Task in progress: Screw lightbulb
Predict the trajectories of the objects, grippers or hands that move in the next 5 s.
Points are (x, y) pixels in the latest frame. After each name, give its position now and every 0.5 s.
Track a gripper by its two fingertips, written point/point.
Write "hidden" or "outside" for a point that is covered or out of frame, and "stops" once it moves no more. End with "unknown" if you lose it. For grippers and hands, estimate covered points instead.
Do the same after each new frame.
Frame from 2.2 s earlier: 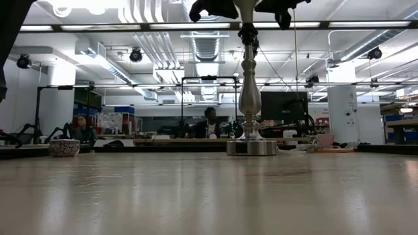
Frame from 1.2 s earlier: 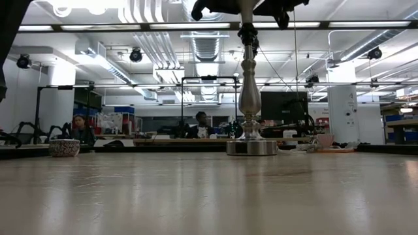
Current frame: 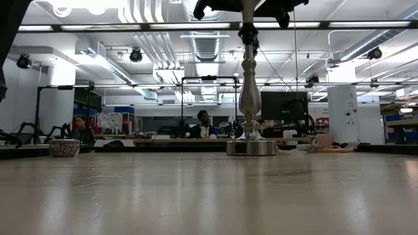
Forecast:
robot's left gripper: (239, 4)/(240, 3) (237, 9)/(238, 8) (241, 5)/(242, 4) (240, 10)/(241, 9) (237, 12)/(238, 11) (241, 3)/(242, 2) (239, 10)/(240, 9) (241, 7)/(241, 6) (236, 14)/(237, 13) (240, 5)/(241, 4) (237, 9)/(237, 8)

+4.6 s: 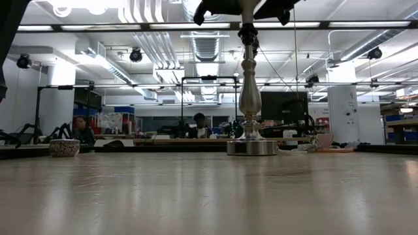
robot's left gripper: (239, 6)/(240, 5) (236, 11)/(237, 10) (241, 8)/(242, 7) (238, 12)/(239, 11) (239, 4)/(240, 3) (242, 9)/(243, 8) (240, 14)/(241, 13) (243, 5)/(244, 4) (243, 14)/(244, 13) (238, 9)/(239, 8) (236, 11)/(237, 10)
robot's right gripper: (254, 17)/(254, 17) (255, 13)/(255, 13) (253, 17)/(253, 17) (251, 8)/(251, 8) (254, 17)/(254, 17) (253, 15)/(253, 15) (253, 12)/(253, 12) (254, 16)/(254, 16) (253, 11)/(253, 11) (252, 18)/(252, 18) (249, 12)/(249, 12)

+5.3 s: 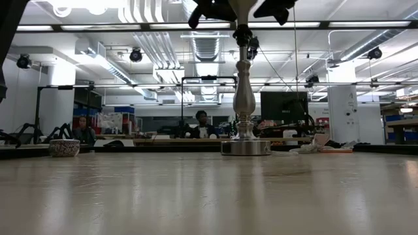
robot's left gripper: (234, 11)/(235, 10) outside outside outside outside outside outside outside outside outside outside
robot's right gripper: (255, 16)/(255, 16) outside outside outside outside outside outside outside outside outside outside

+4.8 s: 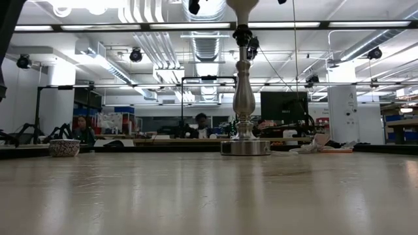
silver lamp base: (245, 92) (245, 92) (245, 92) (245, 92) (245, 92) (245, 92) (250, 91) stops
white lightbulb: (242, 6) (241, 6) (242, 6) (242, 6) (242, 6) (243, 6) (247, 4) (249, 2) stops

